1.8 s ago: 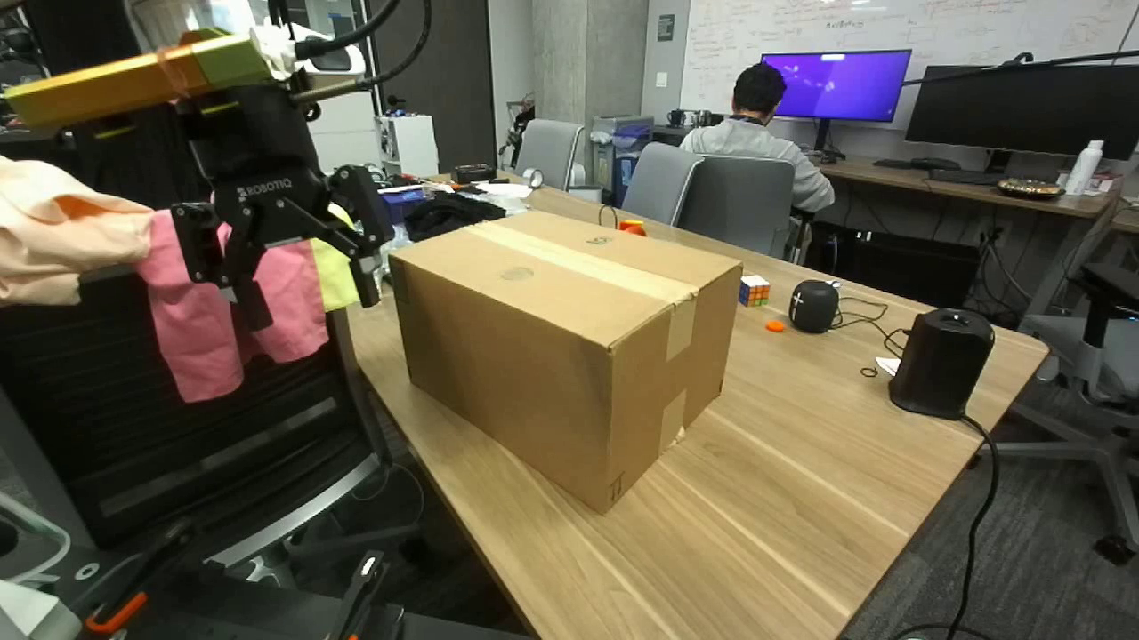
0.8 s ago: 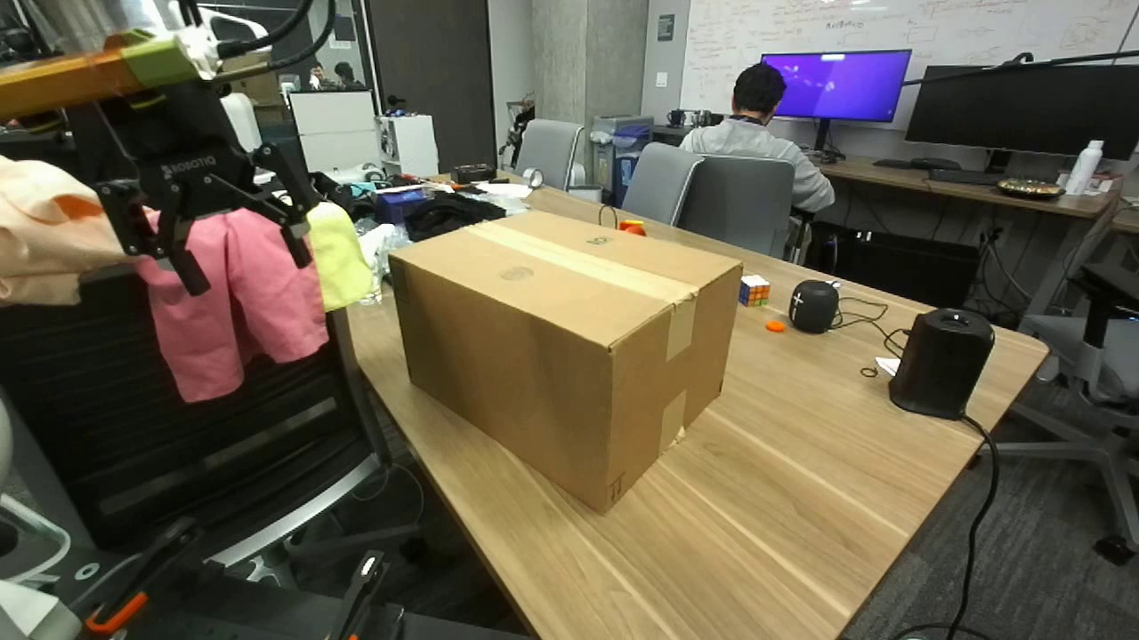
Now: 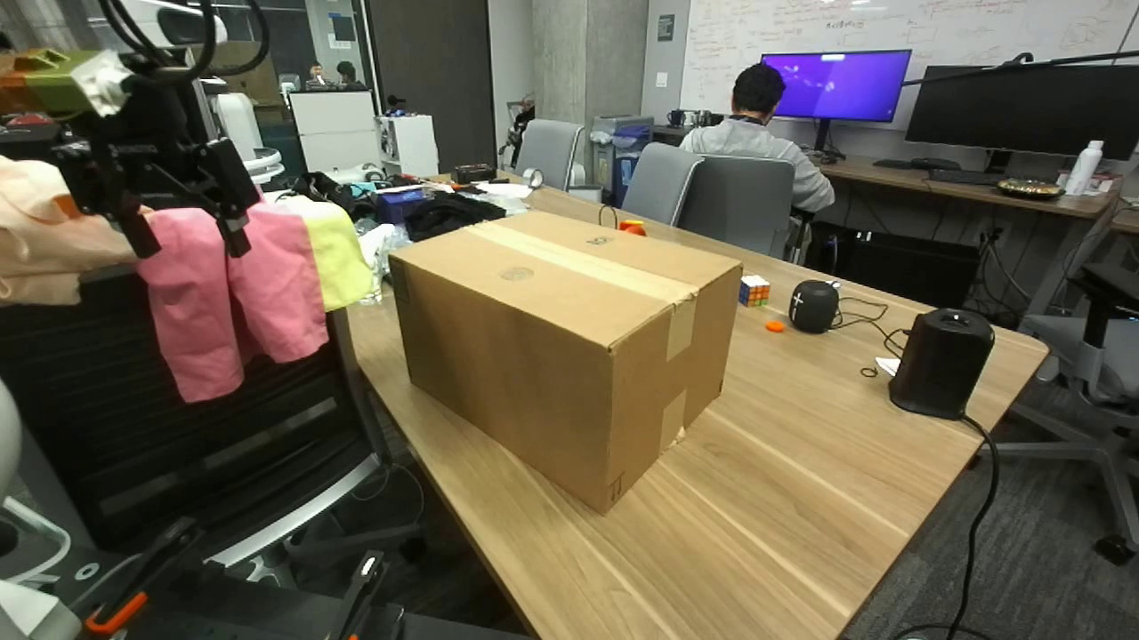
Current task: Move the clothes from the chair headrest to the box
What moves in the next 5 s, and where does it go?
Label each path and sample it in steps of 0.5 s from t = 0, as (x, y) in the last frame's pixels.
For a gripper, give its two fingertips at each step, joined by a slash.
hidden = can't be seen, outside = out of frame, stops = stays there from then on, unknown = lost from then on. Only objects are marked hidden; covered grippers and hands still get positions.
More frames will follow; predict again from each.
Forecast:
peach garment: (46, 231) (46, 231) (46, 231) (46, 233) (44, 237) (41, 242) (41, 244) (42, 244) (52, 227) (90, 186) (146, 134)
gripper: (238, 254)/(154, 253) (192, 243)/(104, 237) (107, 222)/(2, 212) (99, 213)/outside (96, 224)/outside (71, 235)/outside (72, 252)/outside (62, 265)/(7, 266) (55, 240)/(41, 240) (71, 163)/(56, 163) (156, 83)/(142, 82)

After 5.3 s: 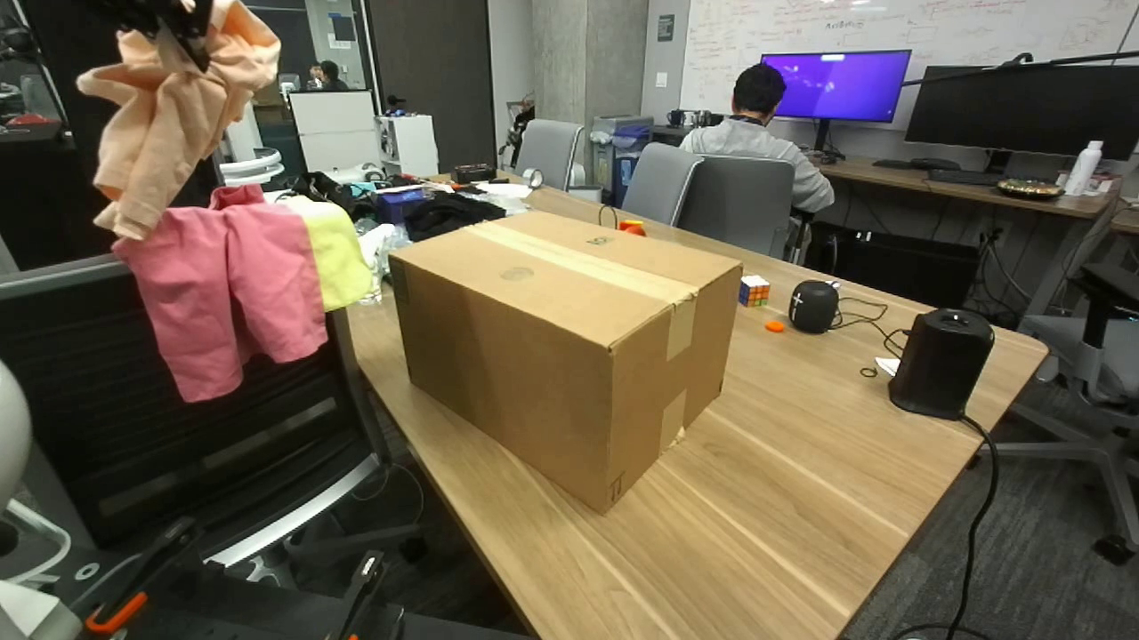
peach garment: (176, 107) (341, 137) (475, 153) (542, 179) (556, 241) (557, 260) stops
gripper: (207, 66)/(193, 66) (353, 95)/(343, 96) (478, 109)/(470, 112) (552, 89)/(538, 96) (574, 76)/(529, 106) (518, 125)/(463, 164) (430, 147)/(366, 187) (355, 172)/(283, 206) (292, 198)/(215, 231) (252, 206)/(171, 229) (224, 202)/(142, 218)

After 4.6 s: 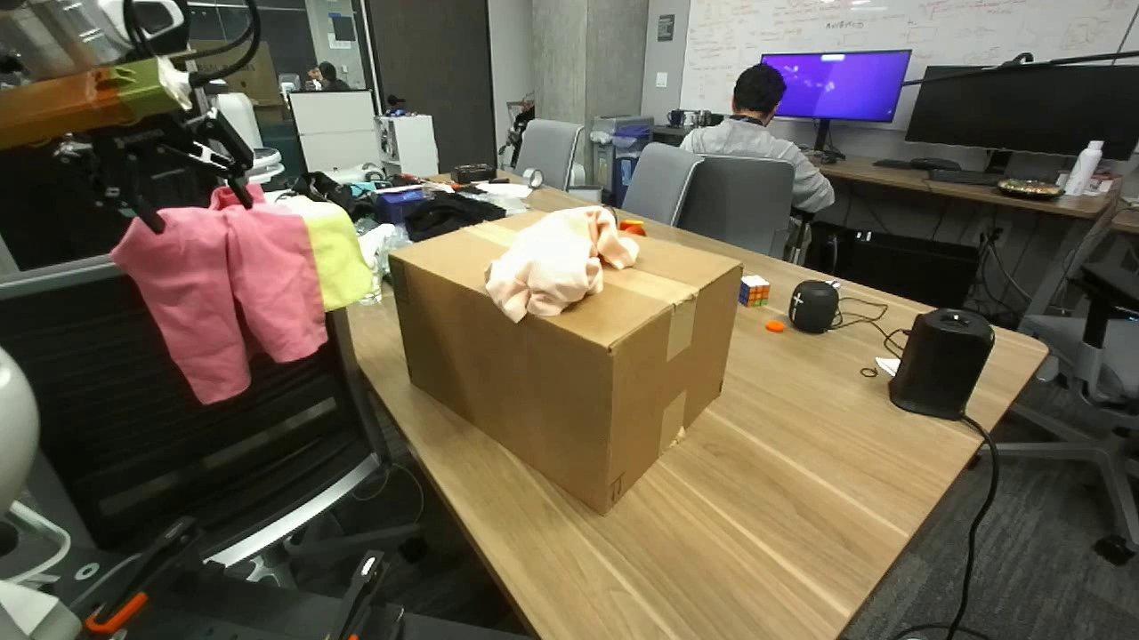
pink garment: (228, 286) (228, 286) (228, 286) (228, 286) (228, 286) (228, 286) (228, 286) (229, 286) (228, 275) (227, 241) (226, 207)
gripper: (246, 206)/(165, 227) (217, 202)/(135, 217) (181, 204)/(95, 217) (168, 211)/(82, 226) (186, 222)/(106, 239) (210, 227)/(135, 244) (212, 231)/(149, 245) (197, 238)/(176, 243) (191, 221)/(188, 222) (199, 155)/(196, 156) (199, 119)/(195, 120)

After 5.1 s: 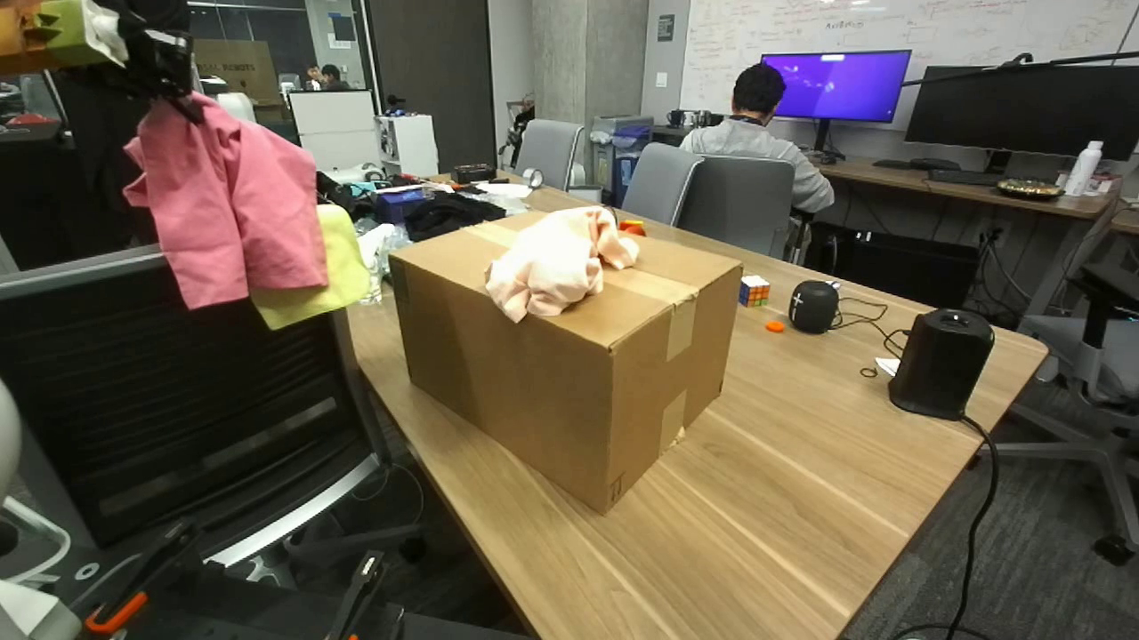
pink garment: (226, 203) (271, 180) (404, 139) (481, 129) (541, 124) (548, 164) (555, 204) (557, 215) stops
gripper: (198, 117)/(195, 118) (257, 96)/(254, 96) (382, 60)/(380, 61) (458, 55)/(456, 56) (520, 50)/(518, 52) (546, 49)/(526, 68) (535, 38)/(499, 83) (488, 79)/(445, 126) (456, 119)/(401, 158) (414, 141)/(352, 174) (349, 170)/(281, 204)

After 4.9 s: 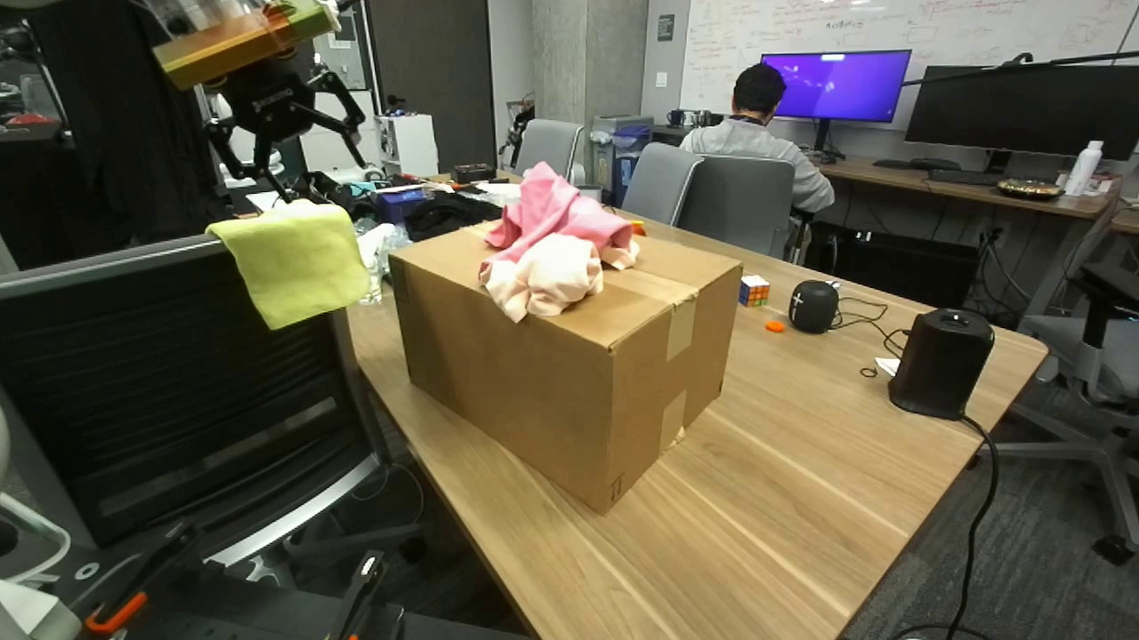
yellow cloth: (297, 261) (297, 261) (297, 261) (297, 261) (297, 261) (297, 261) (297, 261) (299, 261) (295, 260) (290, 227) (318, 172)
gripper: (358, 167)/(291, 200) (300, 187)/(227, 221) (259, 199)/(186, 236) (248, 206)/(181, 244) (254, 193)/(193, 232) (257, 196)/(199, 234) (262, 208)/(207, 246) (262, 221)/(238, 238) (259, 222)/(254, 225) (262, 182)/(257, 185) (311, 93)/(306, 95)

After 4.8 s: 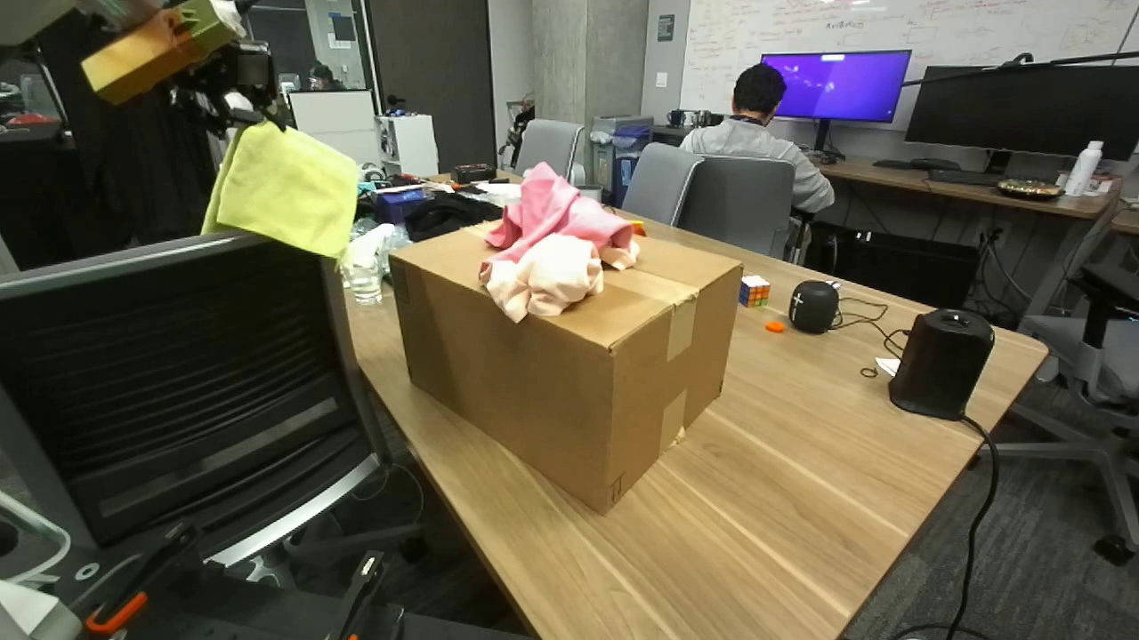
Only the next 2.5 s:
yellow cloth: (285, 188) (368, 147) (449, 137) (500, 182) (500, 226) (500, 226)
gripper: (283, 125)/(278, 128) (365, 64)/(360, 67) (456, 53)/(451, 56) (506, 57)/(485, 72) (505, 76)/(453, 111) (490, 96)/(408, 131)

